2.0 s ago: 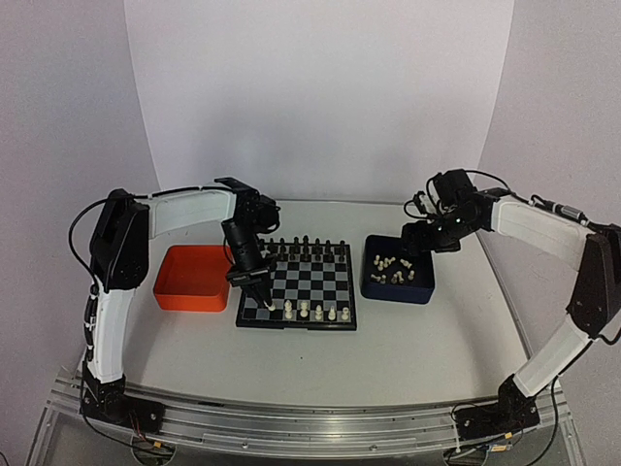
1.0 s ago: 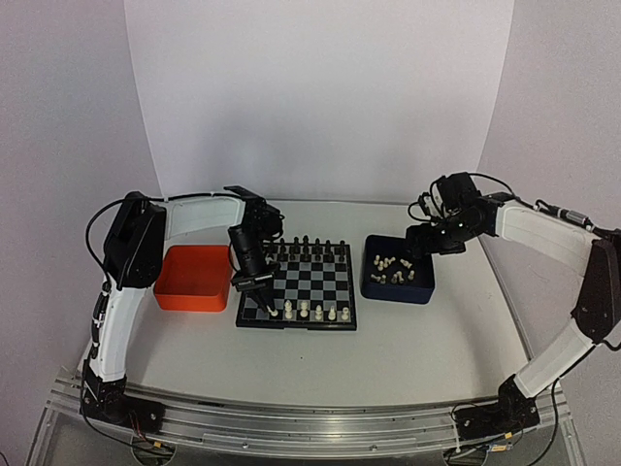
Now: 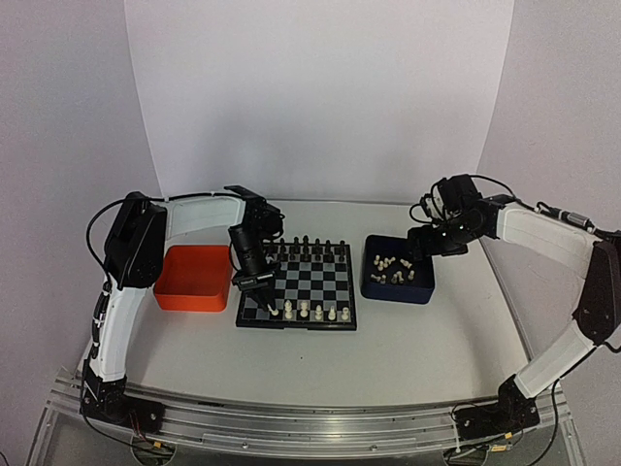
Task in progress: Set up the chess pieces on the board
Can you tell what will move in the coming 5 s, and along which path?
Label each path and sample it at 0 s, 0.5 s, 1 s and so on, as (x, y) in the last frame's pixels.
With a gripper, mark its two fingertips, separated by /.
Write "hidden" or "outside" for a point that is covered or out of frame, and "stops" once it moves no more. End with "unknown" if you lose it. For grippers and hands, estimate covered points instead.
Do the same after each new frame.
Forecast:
robot's left gripper: (268, 310)/(274, 309) (269, 312)/(275, 311) (272, 311)/(276, 310) (270, 311)/(278, 309) (270, 308)/(282, 305) (266, 294)/(278, 291) (229, 192)/(266, 178) (229, 169)/(266, 159) (227, 175)/(262, 167) (230, 180)/(264, 171) (229, 181)/(263, 171)
robot's right gripper: (406, 251)/(439, 248) (407, 250)/(440, 246) (408, 251)/(440, 246) (408, 251)/(441, 246) (408, 251)/(441, 246) (407, 251)/(440, 246) (411, 242)/(445, 238) (401, 236)/(432, 231) (406, 254)/(425, 251) (404, 263)/(418, 258) (402, 269)/(413, 263)

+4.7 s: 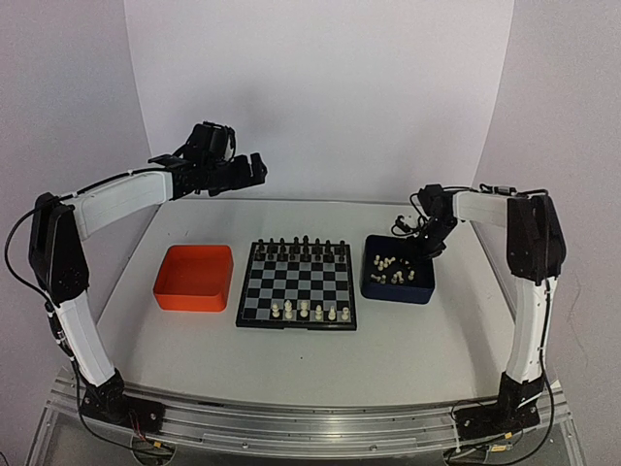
white chess knight: (406, 263) hidden hidden hidden hidden (388, 229) (356, 232) (340, 234) (338, 238) (337, 242) (337, 245)
robot's left gripper: (230, 181)/(264, 172) (228, 181)/(262, 171) (226, 182)/(260, 172) (222, 181)/(256, 169) (227, 188)/(260, 178) (267, 186)/(288, 191) (327, 218)/(322, 235) (334, 231)/(327, 238) (338, 233)/(333, 236) stops
robot's right gripper: (404, 266)/(417, 260) (402, 268)/(413, 262) (405, 269)/(413, 264) (408, 267)/(411, 266) (407, 265)/(410, 264) (391, 236)/(393, 236) (354, 238)/(353, 241) (349, 242)/(347, 244) (344, 246)/(343, 248) stops

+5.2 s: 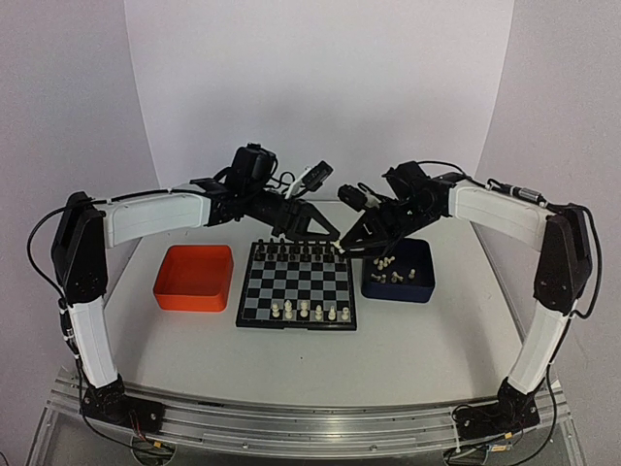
white chess knight: (338, 246) (306, 230) (257, 273) (256, 293) (258, 303) (260, 310) stops
robot's left gripper: (338, 236)/(337, 237) (303, 223)/(304, 224) (253, 268)/(255, 268) (255, 290)/(256, 289) (257, 300)/(259, 300) (258, 305)/(260, 305) (259, 304)/(261, 304) (260, 305)/(263, 305) (259, 305)/(264, 305) stops
robot's right gripper: (342, 246)/(339, 255) (366, 251)/(377, 255) (400, 248)/(431, 249) (404, 247)/(436, 248) (406, 249)/(438, 250) (407, 252)/(439, 252) stops

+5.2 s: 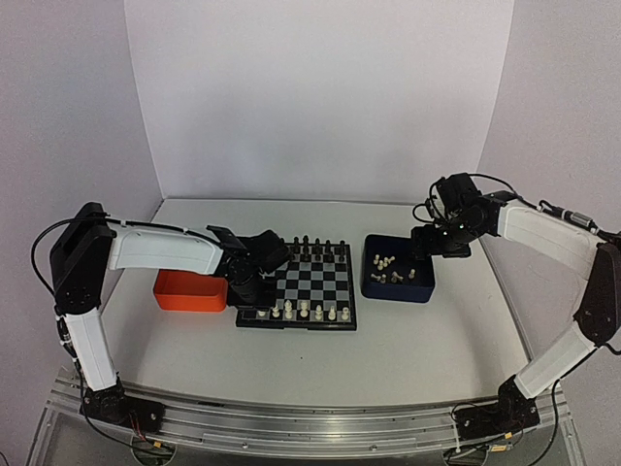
robot's left gripper: (256, 306)/(265, 306) (246, 269)/(269, 267) (221, 193)/(264, 183) (216, 180)/(251, 170) (204, 176)/(237, 164) (208, 177)/(240, 165) (208, 176)/(240, 164) (208, 176)/(240, 164) (208, 178)/(240, 166) stops
robot's right gripper: (410, 252)/(443, 251) (411, 252)/(444, 251) (413, 252)/(447, 250) (395, 243)/(428, 244) (393, 253)/(423, 254) (388, 257)/(407, 255) (387, 265)/(401, 262) (386, 274)/(399, 270) stops

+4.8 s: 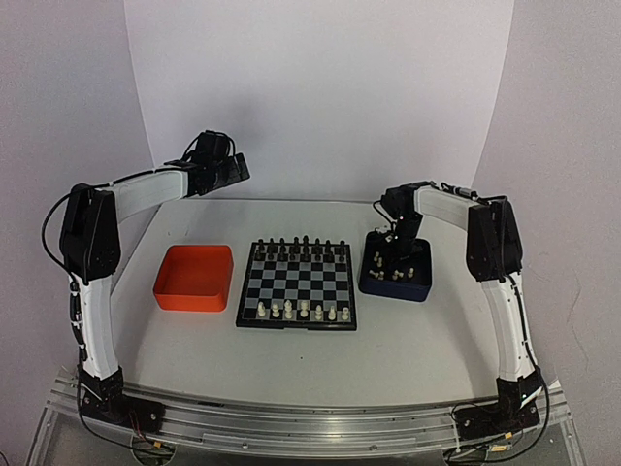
white chess rook: (398, 274) (398, 272) (397, 268) (397, 265) (393, 238) (387, 199) (351, 175) (342, 178) (337, 173) stops
robot's left gripper: (210, 181)/(241, 169) (211, 186)/(242, 174) (214, 188)/(245, 175) (218, 200)/(248, 186) (216, 203)/(245, 188) (240, 183)/(270, 175) (303, 183)/(324, 185) (324, 190)/(335, 188) (335, 187)/(339, 185) (334, 180)/(336, 178) (334, 177)/(334, 177)
robot's right gripper: (389, 274)/(397, 271) (389, 272)/(397, 270) (389, 266)/(395, 265) (389, 260)/(395, 259) (393, 248)/(398, 247) (386, 193)/(389, 195) (352, 161)/(352, 165) (346, 164)/(345, 168) (340, 163)/(338, 167) stops

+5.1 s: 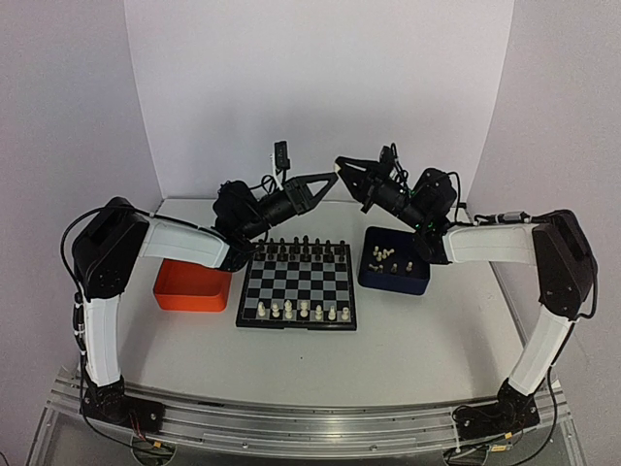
white chess rook: (337, 170) (322, 196) (278, 235) (249, 288) (246, 304) (248, 301) (246, 298) (245, 304) (245, 308) stops
robot's left gripper: (334, 178)/(334, 177) (327, 199)/(329, 198) (272, 248)/(276, 247) (236, 296)/(240, 294) (243, 305)/(247, 304) (249, 299)/(253, 298) (243, 300)/(247, 299) (242, 306)/(246, 305) (243, 308)/(247, 307) stops
robot's right gripper: (338, 161)/(336, 166) (350, 168)/(348, 195) (384, 208)/(406, 226) (409, 231)/(442, 234) (415, 237)/(449, 237) (415, 237)/(449, 237) (416, 238)/(450, 238) (418, 237)/(452, 237) stops

